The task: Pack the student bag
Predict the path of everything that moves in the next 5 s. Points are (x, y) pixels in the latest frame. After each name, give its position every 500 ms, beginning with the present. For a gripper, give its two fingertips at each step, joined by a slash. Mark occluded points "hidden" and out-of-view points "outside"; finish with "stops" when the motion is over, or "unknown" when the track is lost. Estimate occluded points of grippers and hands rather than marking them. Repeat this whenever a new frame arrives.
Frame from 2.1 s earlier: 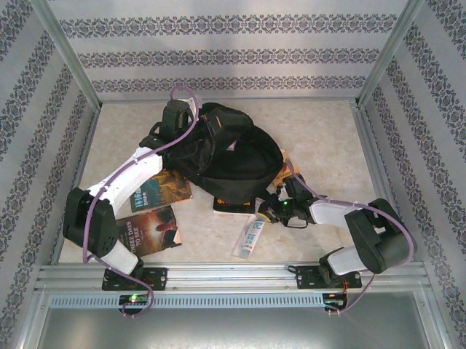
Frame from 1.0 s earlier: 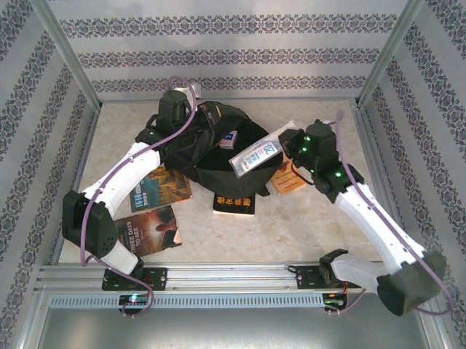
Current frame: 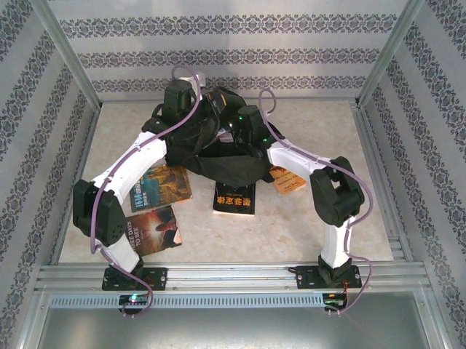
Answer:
clear plastic ruler set pack: (220, 135) (219, 135) (222, 140) (226, 146) (227, 148) (227, 148) (227, 148) (227, 148) (228, 149) hidden hidden
orange Huckleberry Finn book: (281, 171) (281, 171) (281, 171) (281, 171) (281, 172) (282, 176) (283, 180) (280, 209) (280, 216) (280, 216) (269, 216)
robot's left gripper: (223, 100)/(223, 100) (220, 99)/(221, 98) (218, 99)/(218, 98) (219, 102)/(220, 101) (218, 108)/(219, 108) (210, 109)/(211, 109) (204, 107)/(205, 107) (203, 107)/(205, 107) (213, 126)/(228, 123) (209, 151)/(227, 149) (217, 201)/(232, 201)
robot's right gripper: (231, 122)/(232, 123) (225, 117)/(229, 128) (234, 125)/(242, 136) (237, 120)/(248, 126) (288, 145)/(297, 150) (283, 162)/(284, 163) (286, 179)/(288, 179) (282, 207)/(285, 208) (286, 208)/(303, 212) (284, 210)/(301, 215) (266, 219)/(280, 223)

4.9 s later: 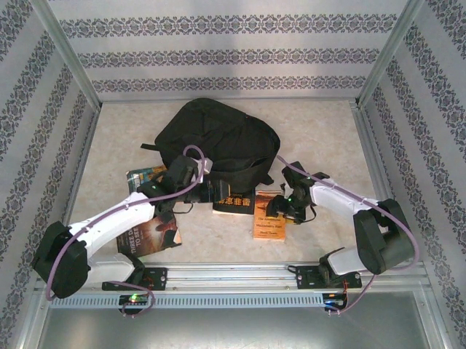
orange Huckleberry Finn book: (270, 215) (263, 217) (261, 218) (260, 217) (263, 215) (264, 200) (253, 178) (239, 172) (239, 169) (224, 135) (222, 110)
robot's left gripper: (214, 192)/(229, 191) (230, 215)/(243, 215) (244, 220)/(253, 221) (246, 222)/(254, 222) (245, 222)/(254, 222) (222, 195)/(236, 193) (224, 183)/(238, 180) (234, 175)/(238, 172) (236, 169)/(237, 168) (222, 141)/(223, 139) (219, 110)/(219, 107)
robot's right gripper: (270, 217)/(285, 221) (269, 220)/(282, 224) (270, 220)/(277, 223) (268, 218)/(274, 222) (270, 219)/(272, 220) (276, 204)/(278, 205) (259, 179)/(260, 179) (250, 178)/(251, 178) (252, 172)/(262, 178) (251, 147)/(259, 156) (236, 125)/(241, 138)

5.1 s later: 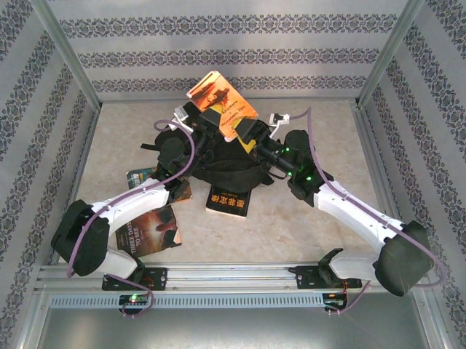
black backpack: (219, 144) (219, 144) (219, 144) (219, 144) (219, 144) (219, 144) (220, 144) (219, 147) (218, 154) (218, 152) (219, 148)
orange Huckleberry Finn book: (222, 106) (224, 108) (256, 133) (288, 157) (313, 177) (312, 179) (311, 174) (297, 165) (267, 152) (250, 151) (235, 147)
robot's left gripper: (220, 110)/(220, 107) (223, 112)/(223, 109) (223, 121)/(226, 115) (239, 123)/(254, 128) (246, 152)/(258, 163) (245, 158)/(257, 168) (248, 161)/(249, 161) (236, 139)/(236, 139) (226, 133)/(227, 133) (227, 126)/(228, 126) (228, 123)/(228, 123)
robot's right gripper: (234, 124)/(239, 136) (236, 113)/(238, 120) (263, 121)/(264, 124) (308, 155)/(310, 158) (318, 177)/(321, 181) (317, 179)/(320, 183) (317, 175)/(319, 180) (305, 156)/(308, 160) (276, 153)/(278, 157) (256, 154)/(258, 158) (240, 141)/(241, 145)

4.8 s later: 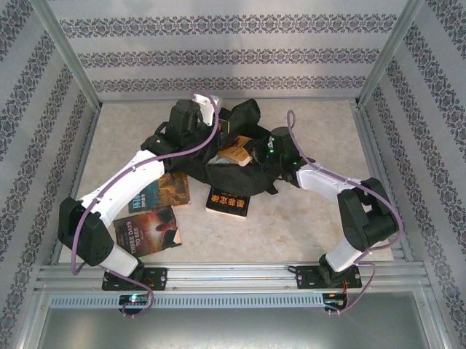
black backpack: (218, 151) (220, 145) (221, 145) (222, 146) (223, 146) (222, 146) (222, 145) stops
orange Huckleberry Finn book: (240, 151) (227, 142) hidden hidden hidden hidden hidden hidden hidden hidden hidden
dark red Three Days to See book: (148, 232) (148, 232) (148, 232) (148, 232) (148, 232) (162, 229) (176, 226) (194, 224) (218, 222) stops
black book with yellow Chinese title: (231, 192) (231, 192) (231, 192) (231, 192) (231, 192) (233, 191) (235, 190) (242, 189) (258, 189) stops
robot's left gripper: (227, 124)/(227, 124) (225, 119)/(225, 120) (222, 120)/(222, 120) (213, 122)/(226, 124) (169, 163)/(188, 160) (150, 220)/(170, 209) (160, 228)/(178, 220) (204, 229)/(221, 228) (218, 225)/(233, 228) (191, 240)/(202, 239) (191, 240)/(202, 239)
robot's right gripper: (244, 147)/(245, 151) (230, 136)/(232, 140) (243, 128)/(253, 137) (267, 153)/(279, 156) (267, 186)/(283, 184) (258, 191)/(274, 187) (257, 197)/(273, 193) (252, 205)/(267, 202) (253, 203)/(264, 203) (222, 193)/(232, 191) (222, 202)/(237, 197)

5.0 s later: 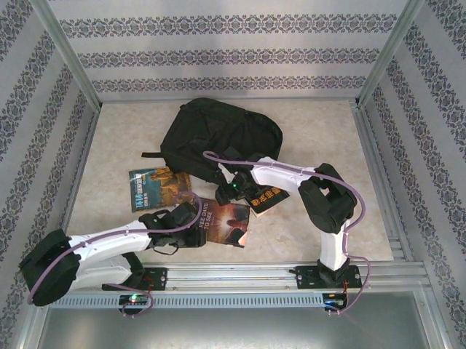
dark red Three Days to See book: (218, 222) (218, 222) (219, 215) (219, 214) (219, 214) (218, 217) (215, 222) (213, 224) (209, 229) (208, 227) (213, 216)
robot's left gripper: (191, 240)/(202, 239) (190, 239)/(202, 237) (186, 223)/(200, 220) (179, 201)/(192, 197) (179, 214)/(191, 208) (181, 213)/(193, 207) (181, 224)/(193, 216) (182, 225)/(193, 218) (182, 225)/(193, 218) (181, 224)/(194, 216) (179, 209)/(194, 200)
robot's right gripper: (222, 202)/(237, 197) (226, 207)/(241, 201) (233, 200)/(247, 193) (229, 204)/(242, 198) (232, 208)/(247, 201) (230, 216)/(244, 209) (223, 224)/(236, 216) (222, 222)/(231, 217) (221, 223)/(226, 220) (224, 223)/(225, 223) (225, 201)/(226, 201)

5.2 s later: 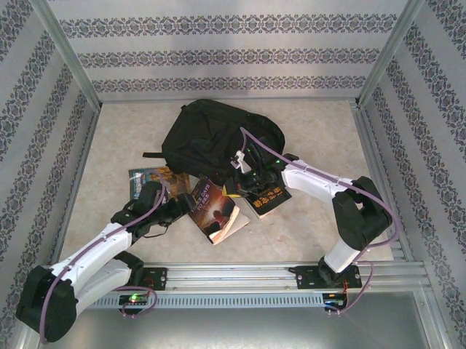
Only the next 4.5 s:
dark red Three Days to See book: (216, 209) (211, 208) (206, 207) (202, 196) (201, 143) (200, 110) (199, 96) (198, 94) (198, 96) (198, 99)
robot's left gripper: (180, 212)/(194, 203) (189, 216)/(198, 204) (192, 208)/(194, 204) (184, 192)/(185, 191) (180, 130)/(181, 129) (180, 102)/(181, 101) (179, 91)/(180, 89) (174, 93)/(174, 91) (175, 96)/(175, 94) (180, 100)/(180, 98)
robot's right gripper: (224, 194)/(224, 194) (221, 195)/(221, 196) (224, 196)/(224, 196) (231, 188)/(241, 189) (241, 139)/(252, 149) (236, 120)/(238, 138) (222, 112)/(220, 129) (229, 96)/(226, 103) (232, 88)/(230, 93) (226, 96)/(226, 101)

